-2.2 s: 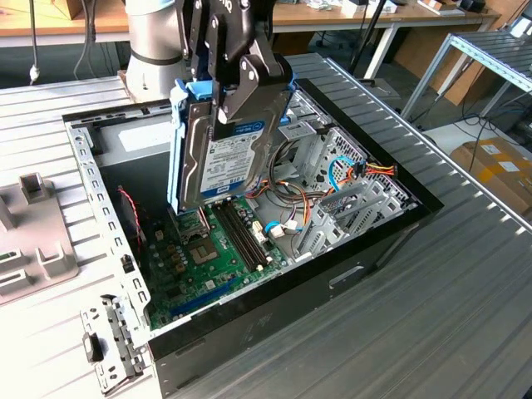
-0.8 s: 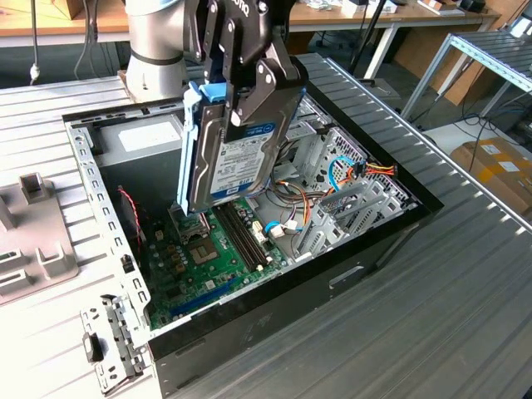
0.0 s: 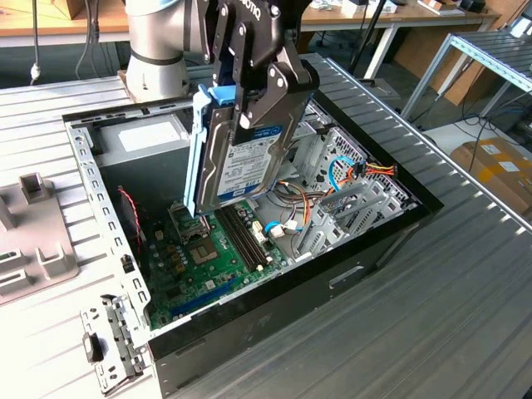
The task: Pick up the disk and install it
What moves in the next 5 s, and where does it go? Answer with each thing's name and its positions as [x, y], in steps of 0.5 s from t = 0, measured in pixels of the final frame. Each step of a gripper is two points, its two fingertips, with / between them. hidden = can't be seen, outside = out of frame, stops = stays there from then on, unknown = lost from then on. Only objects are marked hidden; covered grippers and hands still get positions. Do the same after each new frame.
hard disk in blue caddy: [244, 149] [247, 151] [250, 152] [254, 153] [257, 153] [261, 153] [265, 153] [269, 153] [273, 153] [277, 153] [280, 153]
gripper: [236, 124]/[250, 143] [239, 126]/[254, 145] [242, 127]/[256, 146] [244, 128]/[259, 147] [248, 128]/[263, 147] [253, 128]/[268, 147] [256, 127]/[271, 146] [260, 127]/[275, 145] [263, 127]/[278, 145] [267, 127]/[282, 146] [271, 127]/[286, 146]

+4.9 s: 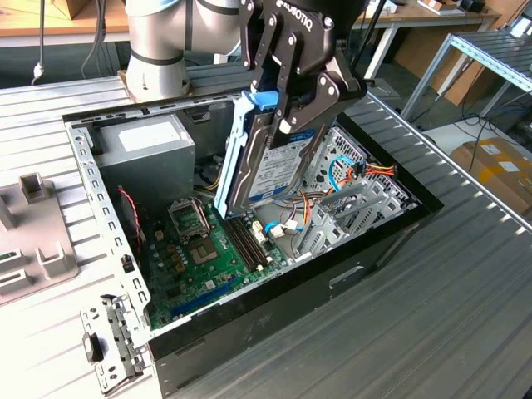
hard disk in blue caddy: [279, 153] [284, 153] [289, 153] [294, 153] [299, 154] [306, 156] [314, 158] [320, 158] [326, 159] [331, 160] [336, 160]
gripper: [270, 127]/[285, 146] [274, 127]/[289, 145] [280, 126]/[295, 145] [286, 126]/[301, 145] [292, 129]/[307, 147] [300, 131]/[316, 150] [305, 132]/[320, 151] [311, 133]/[327, 151] [318, 134]/[335, 152] [324, 135]/[340, 153] [329, 135]/[345, 153]

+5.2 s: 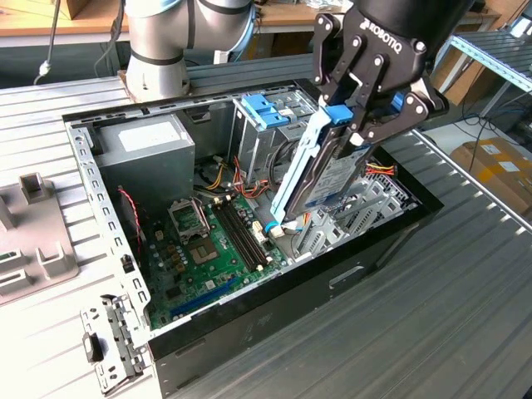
hard disk in blue caddy: [338, 160] [344, 161] [350, 161] [355, 162] [360, 162] [365, 163] [370, 163] [377, 164] [383, 164] [388, 163] [391, 162]
gripper: [331, 135]/[348, 153] [337, 135]/[353, 153] [343, 136]/[359, 153] [348, 136]/[365, 154] [354, 137]/[370, 155] [359, 137]/[376, 155] [364, 137]/[381, 155] [371, 138]/[388, 155] [379, 138]/[396, 155] [386, 137]/[403, 155] [392, 136]/[409, 153]

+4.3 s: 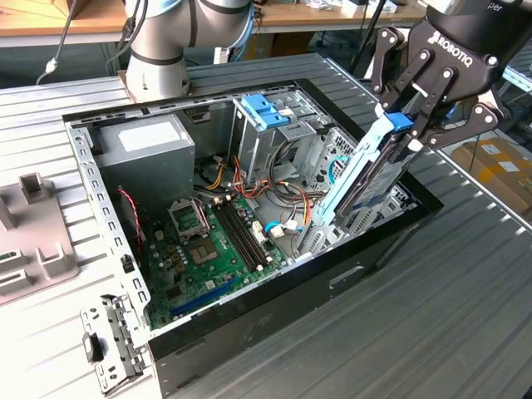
hard disk in blue caddy: [387, 164] [390, 163] [393, 162] [396, 160] [394, 156] [390, 156] [386, 158] [382, 160] stops
gripper: [384, 138]/[401, 155] [390, 137]/[407, 154] [395, 136]/[412, 152] [400, 133]/[417, 150] [404, 130]/[420, 146] [396, 130]/[413, 147] [392, 133]/[408, 149] [386, 136]/[401, 152] [383, 137]/[398, 153] stops

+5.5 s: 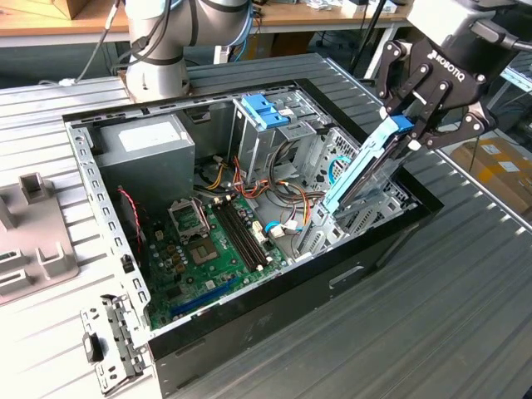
hard disk in blue caddy: [379, 160] [378, 161] [377, 162] [376, 164] [367, 178] [356, 194] [344, 210] [340, 217] stops
gripper: [383, 136]/[397, 151] [382, 137]/[396, 153] [381, 139]/[395, 155] [379, 142]/[393, 158] [377, 145]/[391, 161] [376, 146]/[390, 162] [375, 144]/[392, 164] [375, 144]/[392, 164] [377, 146]/[390, 162] [382, 153]/[384, 155] [383, 154]/[383, 154]

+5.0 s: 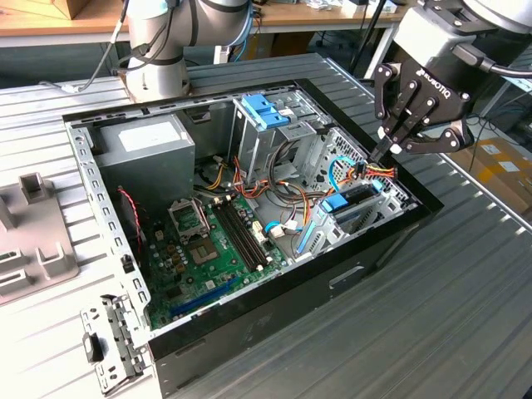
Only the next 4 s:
gripper: [383, 154]/[383, 154] [383, 154]/[383, 155] [383, 157]/[383, 157] [382, 159]/[383, 160] [381, 164]/[382, 164] [382, 167]/[382, 167] stops

